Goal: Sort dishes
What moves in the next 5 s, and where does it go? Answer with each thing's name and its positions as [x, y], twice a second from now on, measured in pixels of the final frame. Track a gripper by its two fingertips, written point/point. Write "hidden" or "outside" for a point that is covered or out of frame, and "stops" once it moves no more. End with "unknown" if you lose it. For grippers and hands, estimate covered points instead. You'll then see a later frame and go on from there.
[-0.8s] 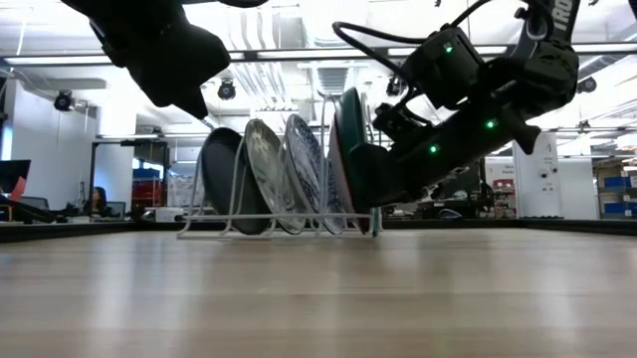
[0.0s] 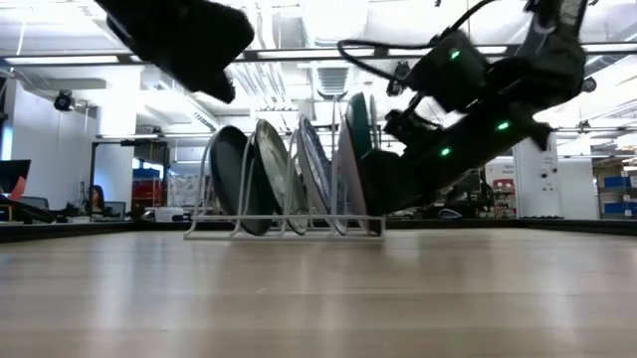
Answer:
white wire dish rack: [289, 182] [294, 180] [298, 179] [299, 179] stops
large green plate: [364, 163] [372, 160] stops
robot's left gripper: [233, 80]/[233, 80] [278, 54]/[278, 54] [277, 44]/[277, 44] [274, 45]/[274, 45] [269, 46]/[269, 46] [298, 24]/[298, 24] outside outside outside [230, 43]/[230, 43] [204, 82]/[204, 82]
robot's right gripper: [375, 218]/[375, 218] [421, 207]/[421, 207] [401, 175]/[401, 175] [388, 203]/[388, 203] [391, 208]/[391, 208] [421, 214]/[421, 214] [419, 58]/[419, 58] outside [411, 21]/[411, 21] [467, 39]/[467, 39] [504, 2]/[504, 2]

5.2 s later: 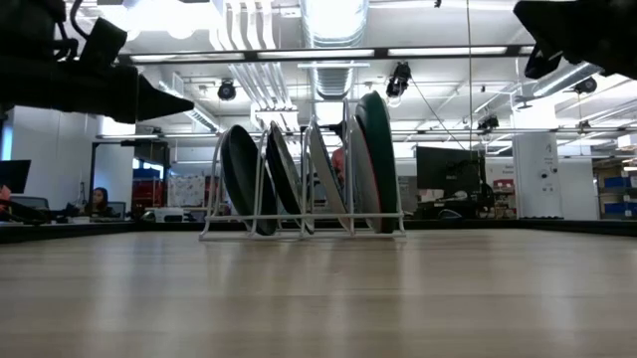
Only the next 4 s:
robot's left gripper: [196, 89]/[196, 89] [172, 108]/[172, 108] [124, 131]/[124, 131] [119, 144]/[119, 144] stops
robot's right gripper: [513, 8]/[513, 8] [523, 20]/[523, 20] [516, 43]/[516, 43] [515, 72]/[515, 72] stops

